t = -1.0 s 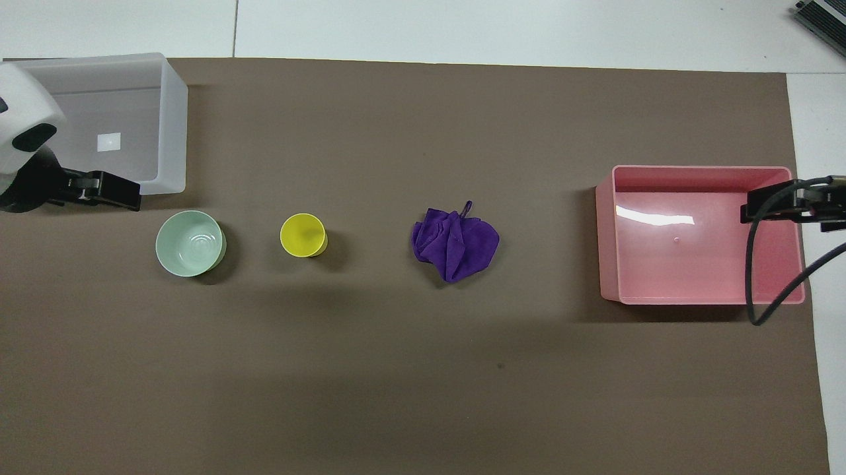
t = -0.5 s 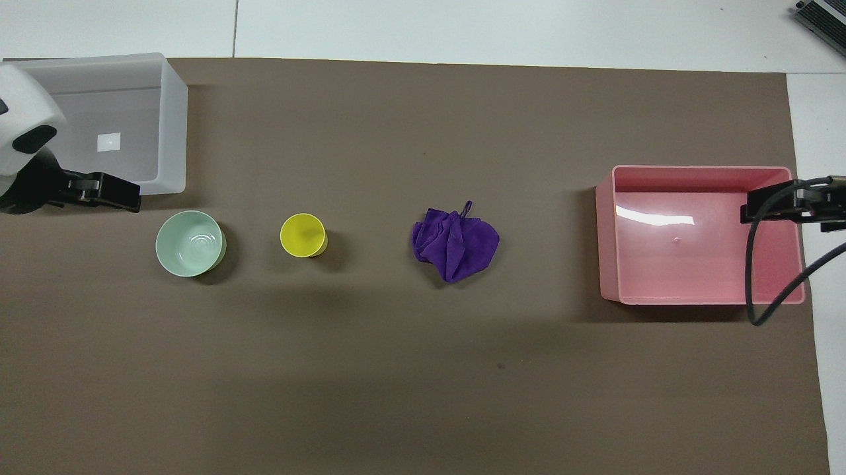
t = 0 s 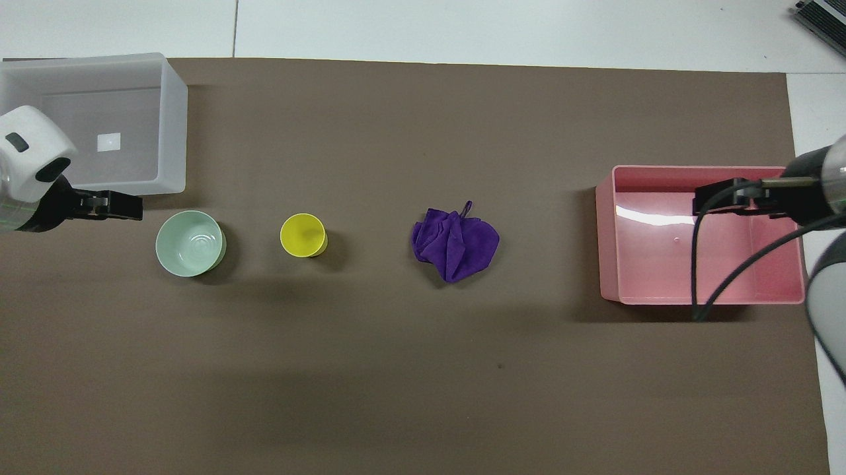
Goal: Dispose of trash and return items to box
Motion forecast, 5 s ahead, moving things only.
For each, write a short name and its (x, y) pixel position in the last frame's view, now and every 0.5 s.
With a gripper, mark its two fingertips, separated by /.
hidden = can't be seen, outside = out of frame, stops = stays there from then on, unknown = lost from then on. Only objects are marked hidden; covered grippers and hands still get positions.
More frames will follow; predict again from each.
pale green bowl: (190, 244) (190, 244) (190, 244) (195, 242) (170, 221) (120, 170) (98, 126) (109, 123) (113, 126) (114, 127) hidden
crumpled purple cloth: (456, 243) (456, 243) (456, 243) (456, 243) (457, 243) (469, 241) (517, 226) (608, 198) (695, 211) (697, 232) (685, 240)
robot's left gripper: (135, 210)/(71, 210) (162, 231)/(107, 232) (182, 236)/(133, 238) (175, 239)/(161, 239) (139, 222)/(137, 222) (77, 173)/(75, 173) (65, 125)/(63, 126) (74, 124)/(72, 124) (89, 121)/(66, 124) (120, 110)/(66, 112) (233, 179)/(180, 181)
robot's right gripper: (769, 210)/(697, 207) (575, 202)/(518, 203) (495, 213)/(444, 216) (471, 227)/(426, 232) (467, 235)/(438, 239) (463, 238)/(457, 239) (512, 215)/(506, 215) (613, 186)/(607, 185) (719, 200)/(713, 200) (706, 225)/(700, 225) (693, 232)/(686, 232)

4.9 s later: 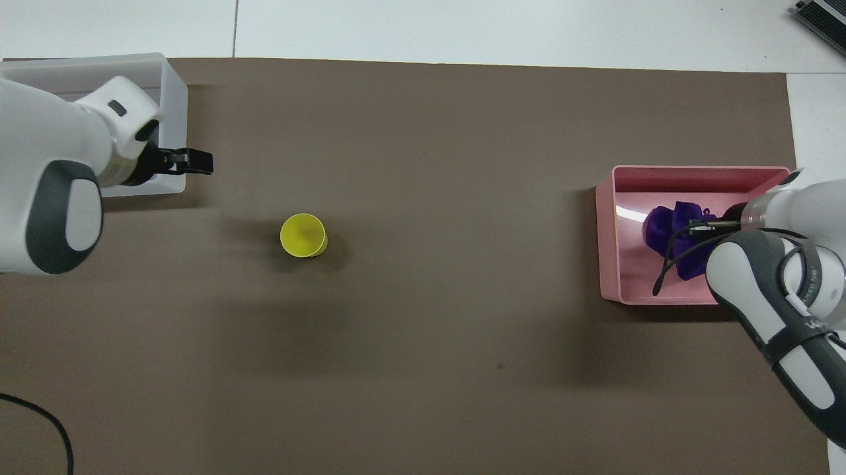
yellow cup: (304, 236) (304, 236) (300, 231) (267, 197) (171, 138) (85, 108) (91, 107) (102, 115) stops
robot's left gripper: (208, 167)/(154, 169) (290, 206)/(241, 205) (292, 219)/(276, 219) (254, 196)/(252, 196) (137, 129)/(135, 129) (53, 109)/(50, 109) (67, 108)/(65, 109) (85, 112)/(62, 120) (92, 118)/(38, 124) (169, 155)/(110, 150) (143, 183)/(75, 177)
robot's right gripper: (694, 232)/(690, 232) (712, 223)/(675, 222) (710, 211)/(657, 208) (749, 210)/(686, 205) (814, 219)/(742, 214) (830, 224)/(757, 219) stops

